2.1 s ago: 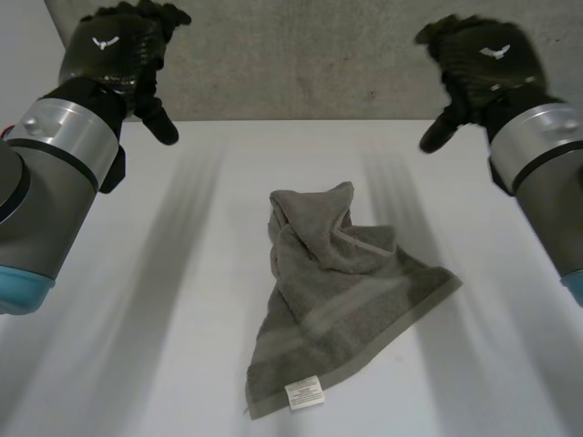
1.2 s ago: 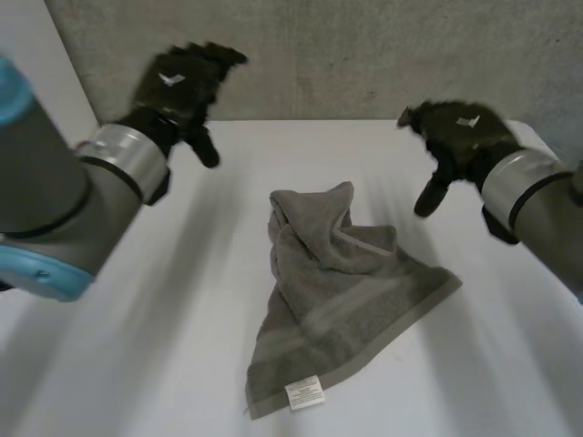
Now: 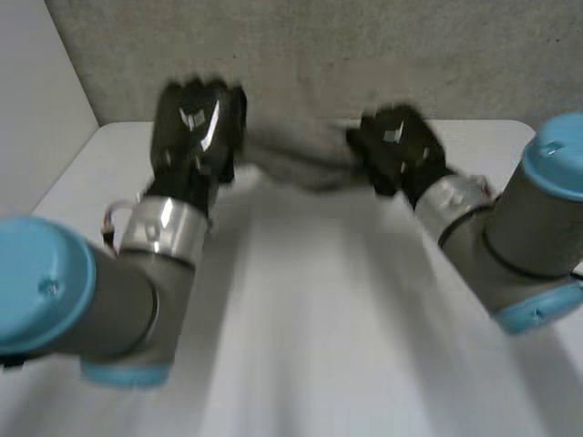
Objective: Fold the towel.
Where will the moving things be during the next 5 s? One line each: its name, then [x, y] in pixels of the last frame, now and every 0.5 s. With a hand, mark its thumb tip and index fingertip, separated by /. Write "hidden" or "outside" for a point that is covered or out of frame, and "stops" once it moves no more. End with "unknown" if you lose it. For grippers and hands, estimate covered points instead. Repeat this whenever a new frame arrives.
grey towel: [299, 155] [306, 266] [305, 288] [306, 287] [306, 281] [296, 264] [286, 246] [277, 117] [273, 148] [273, 236] [273, 245]
left robot hand: [229, 178]/[240, 137] [223, 247]/[262, 160] [221, 264]/[263, 195] [214, 288]/[254, 241] [216, 267]/[235, 255] [191, 222]/[208, 208] [165, 178]/[180, 161] outside [124, 214]/[135, 195] [135, 237]/[147, 179] [146, 260]/[178, 191]
right robot hand: [381, 189]/[352, 141] [393, 261]/[349, 187] [421, 274]/[376, 203] [442, 317]/[392, 259] [443, 299]/[405, 268] [440, 247]/[410, 223] [437, 196]/[415, 177] outside [387, 279]/[353, 257] [400, 268]/[364, 214] [425, 285]/[389, 212]

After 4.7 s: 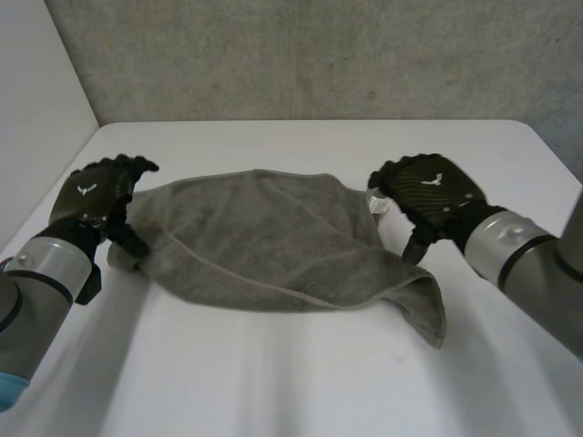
grey towel: [273, 245] [273, 245] [275, 245] [275, 245] [274, 187] [273, 149] [276, 221] [283, 214] [284, 224] [284, 237] [284, 237]
left robot hand: [143, 252]/[156, 168] [148, 266]/[193, 207] [155, 266]/[179, 245] [149, 263]/[170, 246] [90, 165]/[107, 151] [54, 78]/[68, 63] [133, 178]/[148, 159] [154, 209]/[168, 191] [155, 229]/[176, 200] [150, 245]/[181, 202] [139, 277]/[168, 249]
right robot hand: [409, 261]/[371, 186] [436, 300]/[402, 229] [435, 313]/[400, 244] [429, 298]/[402, 259] [485, 176]/[467, 161] [526, 61]/[511, 47] [440, 163]/[419, 136] [419, 218]/[392, 180] [417, 262]/[386, 220] [420, 303]/[386, 259] [424, 303]/[390, 259]

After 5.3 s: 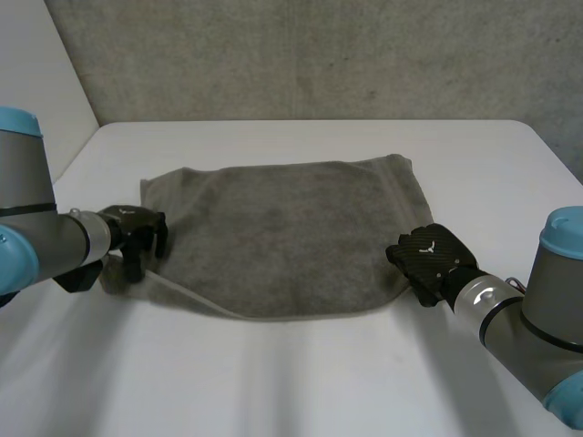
grey towel: [284, 237] [286, 237] [291, 237] [291, 232] [291, 228] [332, 193] [314, 239] [318, 233] [321, 228] [323, 224] [328, 224]
left robot hand: [135, 279]/[159, 256] [138, 280]/[155, 269] [137, 272]/[153, 263] [137, 268]/[153, 257] [138, 263]/[153, 251] [108, 187]/[122, 177] [138, 203]/[150, 192] [145, 194]/[159, 155] [152, 185]/[168, 117] [159, 208]/[176, 126] [163, 241]/[182, 162]
right robot hand: [425, 303]/[391, 259] [429, 300]/[395, 256] [455, 290]/[439, 252] [454, 284]/[442, 252] [452, 278]/[445, 252] [523, 133]/[510, 111] [496, 223]/[467, 199] [494, 209]/[467, 165] [492, 195]/[467, 130] [487, 216]/[462, 163] [500, 245]/[484, 222]

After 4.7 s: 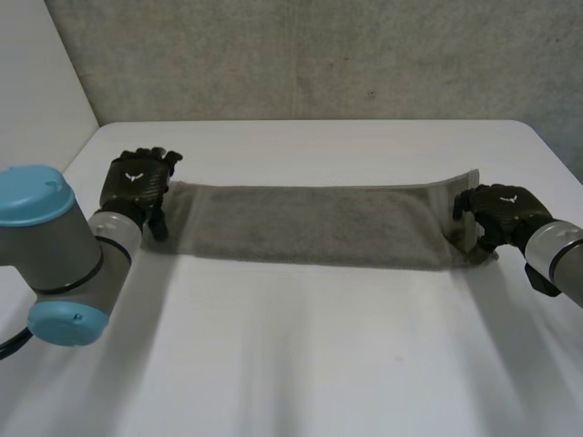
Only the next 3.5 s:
grey towel: [323, 224] [332, 224] [339, 229] [373, 231] [378, 231] [351, 234] [330, 237] [330, 237]
left robot hand: [161, 238]/[179, 157] [164, 244]/[183, 166] [167, 249]/[187, 169] [160, 225]/[177, 139] [149, 196]/[161, 101] [174, 195]/[188, 104] [207, 206]/[224, 120] [265, 249]/[285, 172]
right robot hand: [483, 246]/[457, 217] [512, 244]/[502, 225] [517, 266]/[503, 220] [545, 218]/[533, 189] [491, 156]/[479, 137] [356, 203]/[340, 184] [279, 245]/[258, 219] [405, 262]/[374, 212]

